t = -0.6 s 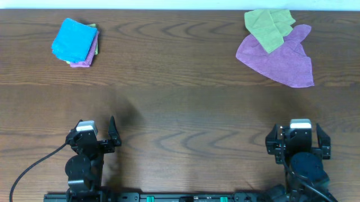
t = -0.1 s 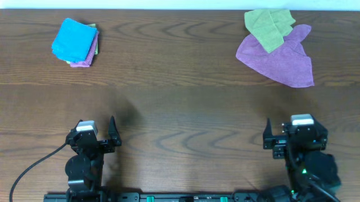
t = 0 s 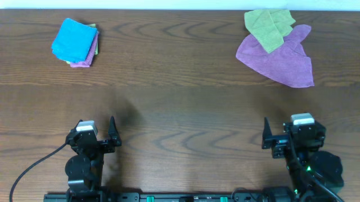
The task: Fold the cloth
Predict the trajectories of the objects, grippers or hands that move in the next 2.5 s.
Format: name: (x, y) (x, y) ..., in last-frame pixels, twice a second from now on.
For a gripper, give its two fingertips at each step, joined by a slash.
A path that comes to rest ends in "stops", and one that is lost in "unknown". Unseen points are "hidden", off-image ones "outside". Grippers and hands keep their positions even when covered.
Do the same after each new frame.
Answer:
robot's right gripper: (265, 118)/(302, 114) (250, 125)/(282, 117) (240, 131)/(269, 121) stops

